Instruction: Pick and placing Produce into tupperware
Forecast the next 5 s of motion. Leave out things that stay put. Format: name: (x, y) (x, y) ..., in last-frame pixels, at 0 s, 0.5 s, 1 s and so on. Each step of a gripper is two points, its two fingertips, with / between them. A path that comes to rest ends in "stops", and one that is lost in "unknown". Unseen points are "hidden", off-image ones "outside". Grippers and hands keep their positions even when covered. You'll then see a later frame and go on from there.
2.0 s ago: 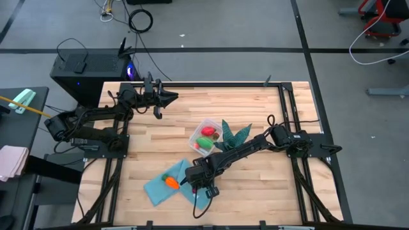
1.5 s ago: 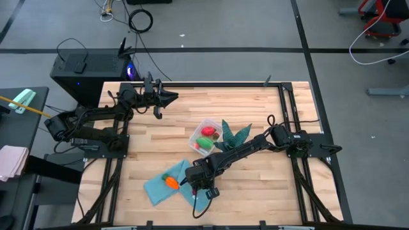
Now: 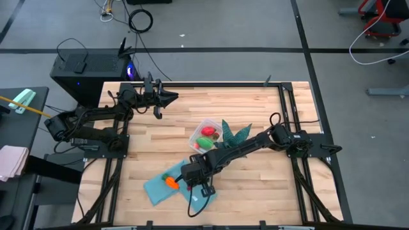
small dark red fruit: (189, 188) hidden hidden hidden (203, 150) stops
robot's left gripper: (178, 94)/(178, 96) (178, 94)/(178, 96) (178, 94)/(178, 96) (178, 94)/(178, 96) (178, 94)/(178, 96) (178, 97)/(178, 100) (175, 108)/(173, 111) (174, 108)/(173, 111) (174, 108)/(173, 111) (173, 115)/(171, 118) (173, 116)/(171, 119)
robot's right gripper: (197, 182)/(197, 181) (201, 139)/(201, 139) (207, 128)/(207, 128) (207, 132)/(207, 127) (190, 142)/(189, 135) (185, 190)/(183, 183) (177, 179)/(176, 171) (174, 186)/(173, 175) (174, 190)/(172, 179) (193, 177)/(193, 167) (253, 155)/(253, 154)

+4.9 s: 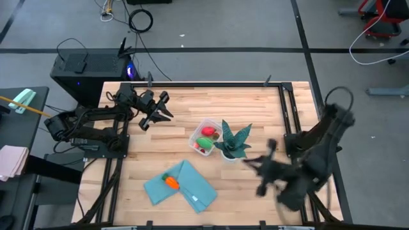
robot's left gripper: (173, 116)/(171, 120) (174, 115)/(172, 118) (174, 114)/(172, 118) (174, 114)/(172, 117) (174, 114)/(172, 117) (175, 115)/(173, 118) (175, 115)/(173, 118) (175, 120)/(172, 123) (184, 144)/(182, 147) (177, 175)/(174, 179) (176, 178)/(172, 183)
robot's right gripper: (242, 161)/(242, 160) (262, 156)/(262, 156) (259, 157)/(259, 157) (248, 151)/(248, 151) (245, 144)/(245, 144) (251, 137)/(251, 137) (255, 135)/(255, 135) (255, 133)/(255, 132) stops

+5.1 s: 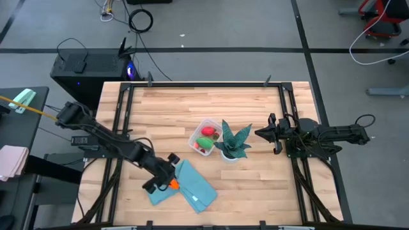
orange toy carrot: (171, 182) (171, 182) (171, 182) (171, 182) (171, 182) (171, 183) (175, 183) (179, 177) (185, 164) (192, 147) (200, 130)
robot's left gripper: (177, 179)/(172, 184) (176, 176)/(168, 187) (174, 175)/(166, 185) (174, 175)/(166, 185) (172, 177)/(166, 186) (171, 178)/(167, 185) (175, 179)/(170, 186) (178, 170)/(173, 177) (187, 163)/(182, 171) (198, 146)/(193, 154) (202, 127)/(199, 135)

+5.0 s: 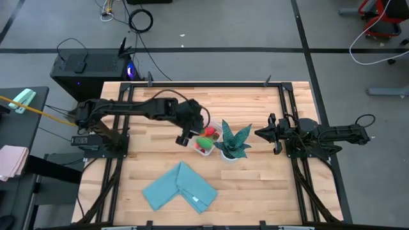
orange toy carrot: (200, 130) (201, 130) (203, 133) (204, 133) (205, 133) stops
robot's left gripper: (202, 127)/(199, 135) (203, 126)/(200, 133) (204, 127)/(202, 134) (205, 128)/(203, 135) (204, 127)/(202, 134) (205, 128)/(203, 136) (209, 125)/(207, 132) (213, 125)/(213, 125) (223, 116)/(223, 116) (235, 111)/(235, 111) (237, 118)/(237, 118)

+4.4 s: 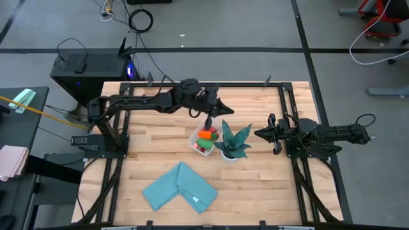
robot's left gripper: (233, 112)/(233, 112) (239, 116)/(239, 116) (215, 113)/(215, 113) (188, 111)/(188, 111) (174, 114)/(174, 114) (165, 114)/(165, 114) (160, 115)/(160, 115) (165, 119)/(165, 119) (171, 126)/(171, 126) (170, 130)/(170, 131) (166, 131)/(166, 131)

